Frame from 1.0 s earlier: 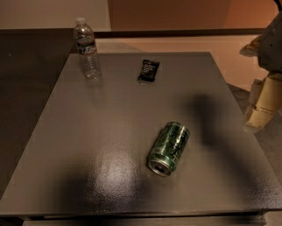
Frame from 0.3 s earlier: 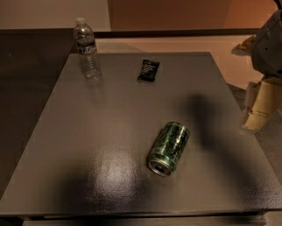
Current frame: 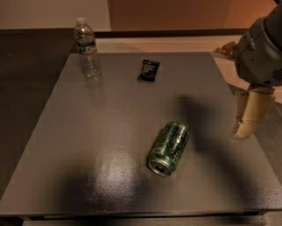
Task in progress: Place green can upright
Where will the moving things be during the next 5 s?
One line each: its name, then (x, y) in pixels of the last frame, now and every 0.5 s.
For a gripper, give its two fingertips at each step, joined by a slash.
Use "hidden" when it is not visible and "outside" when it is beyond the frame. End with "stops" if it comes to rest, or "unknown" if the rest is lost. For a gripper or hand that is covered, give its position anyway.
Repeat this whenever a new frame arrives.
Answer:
green soda can: (169, 149) (169, 149) (169, 149) (169, 149) (169, 149) (169, 149) (169, 149) (170, 142) (171, 126) (172, 113) (173, 107)
robot gripper: (212, 54)/(235, 138) (176, 66)/(221, 147) (146, 83)/(211, 154) (134, 106)/(209, 164) (128, 128)/(209, 173) (131, 141)/(202, 177) (143, 157)/(183, 174) (145, 148)/(180, 168) (146, 127)/(176, 151) (149, 104)/(169, 134) (152, 88)/(161, 122)

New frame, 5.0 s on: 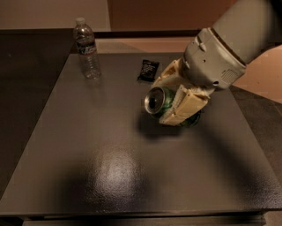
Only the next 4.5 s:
green soda can: (173, 107) (169, 113) (162, 117) (158, 118) (156, 121) (155, 126) (154, 133) (155, 136) (155, 137) (153, 138)
robot gripper: (152, 88)/(161, 122) (151, 91)/(155, 122) (149, 92)/(149, 122) (149, 91)/(148, 122) (149, 93)/(148, 125) (147, 99)/(147, 130) (148, 107)/(147, 139) (149, 110)/(149, 141) (149, 111)/(149, 143) (148, 112)/(149, 145)

